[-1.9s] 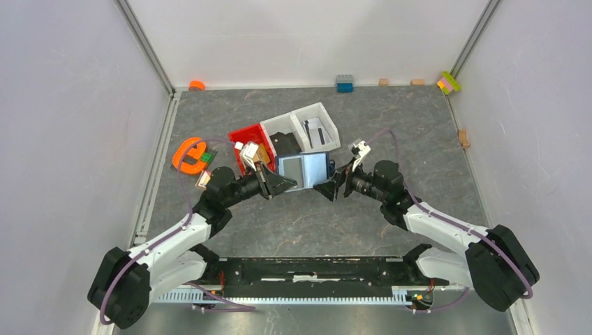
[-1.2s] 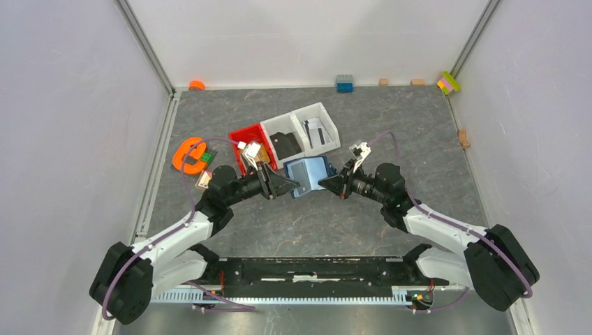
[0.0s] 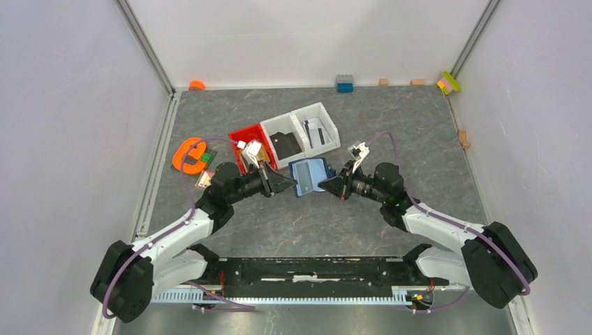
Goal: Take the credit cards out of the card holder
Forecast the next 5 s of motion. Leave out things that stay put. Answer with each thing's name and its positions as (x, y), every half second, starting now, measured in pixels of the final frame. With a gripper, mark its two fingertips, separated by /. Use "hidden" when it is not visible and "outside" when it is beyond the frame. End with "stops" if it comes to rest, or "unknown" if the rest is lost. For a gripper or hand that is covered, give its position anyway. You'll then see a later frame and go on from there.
robot's left gripper: (296, 181)/(296, 181) (298, 183)/(298, 183) (302, 185)/(302, 185) (304, 187)/(304, 187) (303, 188)/(303, 188) (303, 188)/(303, 188) (302, 187)/(302, 187) (300, 187)/(302, 187) (301, 193)/(308, 192) (300, 188)/(311, 187) (298, 188)/(304, 188)
robot's right gripper: (319, 183)/(319, 183) (316, 186)/(316, 186) (310, 191)/(317, 184) (306, 193)/(313, 185) (306, 194)/(312, 187) (307, 193)/(312, 188) (309, 191)/(310, 190) (313, 187)/(314, 187) (316, 190)/(316, 190) (316, 189)/(317, 189) (315, 185)/(315, 184)

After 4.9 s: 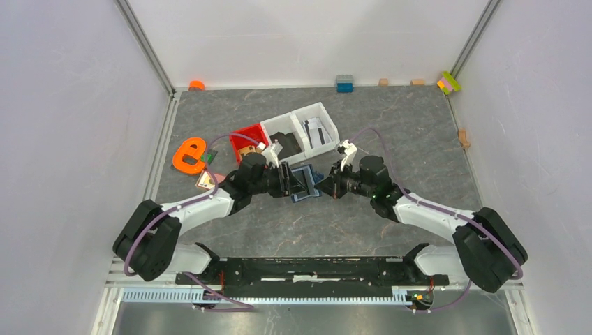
robot's left gripper: (298, 189)/(306, 188) (293, 182)/(293, 182) (294, 181)/(294, 181) (297, 184)/(297, 184) (299, 187)/(299, 187) (301, 190)/(301, 190) (301, 188)/(301, 188) (298, 184)/(298, 184) (298, 188)/(298, 188) (297, 189)/(297, 189) (282, 182)/(292, 181)
robot's right gripper: (315, 185)/(315, 185) (314, 180)/(316, 178) (315, 188)/(325, 174) (310, 192)/(320, 176) (298, 198)/(308, 184) (294, 200)/(308, 184) (300, 193)/(313, 182) (312, 183)/(325, 175) (313, 182)/(319, 177) (315, 182)/(315, 181) (317, 183)/(318, 183)

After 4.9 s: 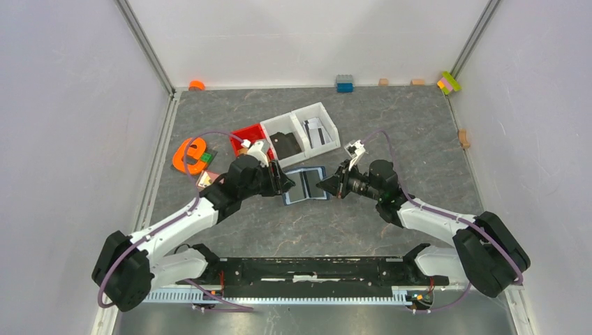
robot's left gripper: (284, 183)/(293, 182) (291, 179)/(296, 180) (303, 186)/(307, 187) (308, 184)/(308, 184) (305, 183)/(305, 183) (301, 181)/(301, 181) (306, 183)/(306, 183) (306, 184)/(306, 184) (304, 181)/(304, 181) (311, 187)/(311, 187) (309, 186)/(309, 186)

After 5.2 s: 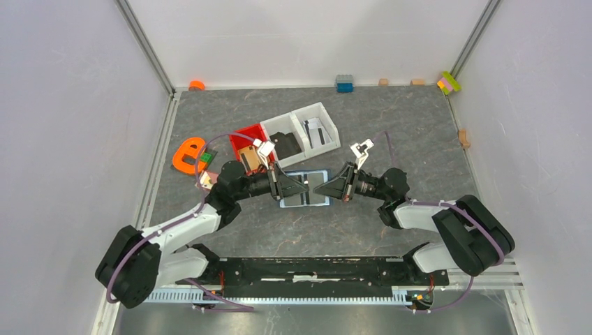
blue card holder: (304, 189) (310, 182) (322, 177) (342, 167) (346, 167) (350, 167) (342, 169) (333, 170) (331, 172) (328, 172) (322, 171)
dark credit card: (314, 188) (309, 182) (307, 178) (295, 154) (290, 148) (285, 143) stops
robot's left gripper: (308, 186)/(308, 186) (303, 181)/(303, 181) (298, 177)/(298, 177) (292, 158)/(292, 158) (285, 130)/(285, 130) (278, 135)/(282, 132) (287, 145)/(304, 139) (296, 173)/(311, 176) (309, 172)/(313, 175) (310, 174)/(310, 174) (304, 173)/(304, 173)
robot's right gripper: (315, 188)/(315, 188) (321, 182)/(321, 182) (331, 178)/(331, 177) (348, 170)/(348, 170) (355, 170)/(356, 170) (355, 171)/(356, 171) (350, 173)/(351, 173) (342, 173)/(342, 173) (340, 176)/(340, 176) (342, 169)/(345, 166) (352, 164)/(356, 160)

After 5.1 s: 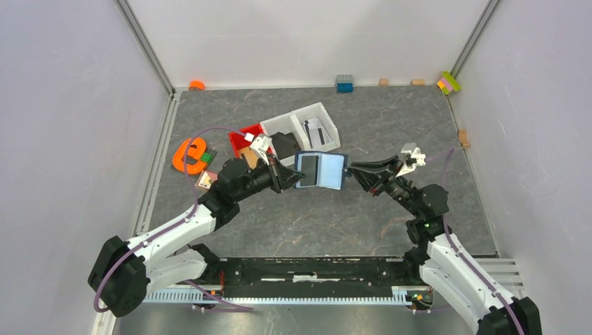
blue card holder: (321, 170) (324, 172) (329, 174) (332, 175) (331, 176) (331, 177) (331, 177) (331, 177) (330, 177) (329, 178) (326, 181)
robot's left gripper: (304, 173)/(304, 173) (306, 175)/(306, 175) (312, 176)/(312, 176) (316, 179)/(316, 179) (315, 182)/(315, 182) (316, 181)/(316, 181) (317, 180)/(317, 180) stops
robot's right gripper: (349, 166)/(352, 162) (323, 184)/(328, 177) (325, 179)/(327, 175) (330, 178)/(330, 175) (329, 182)/(330, 176) (330, 179)/(330, 178) (331, 178)/(331, 177) (329, 181)/(329, 180) (328, 184)/(328, 178) (327, 178)/(327, 178) (325, 180)/(325, 179)

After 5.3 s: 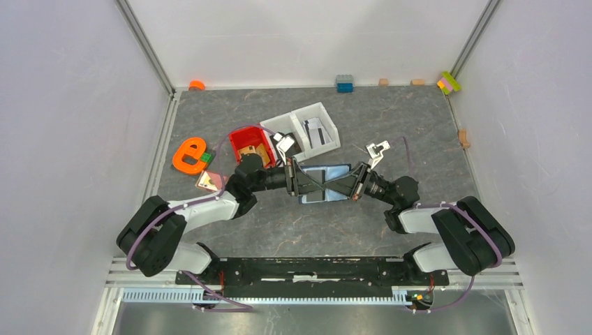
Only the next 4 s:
blue card holder: (325, 183) (322, 180) (320, 176) (320, 175) (320, 174) (323, 174) (330, 173) stops
robot's left gripper: (324, 185)/(325, 187) (320, 178)/(321, 179) (319, 178)/(320, 178) (307, 171)/(307, 171) (313, 173)/(313, 173) (319, 175)/(319, 175) (317, 178)/(318, 178) stops
robot's right gripper: (323, 183)/(323, 183) (325, 183)/(325, 183) (324, 186)/(324, 182) (318, 189)/(323, 182) (319, 190)/(323, 181) (325, 184)/(325, 183) (335, 182)/(335, 182) (336, 182)/(336, 181) (341, 172)/(351, 166)

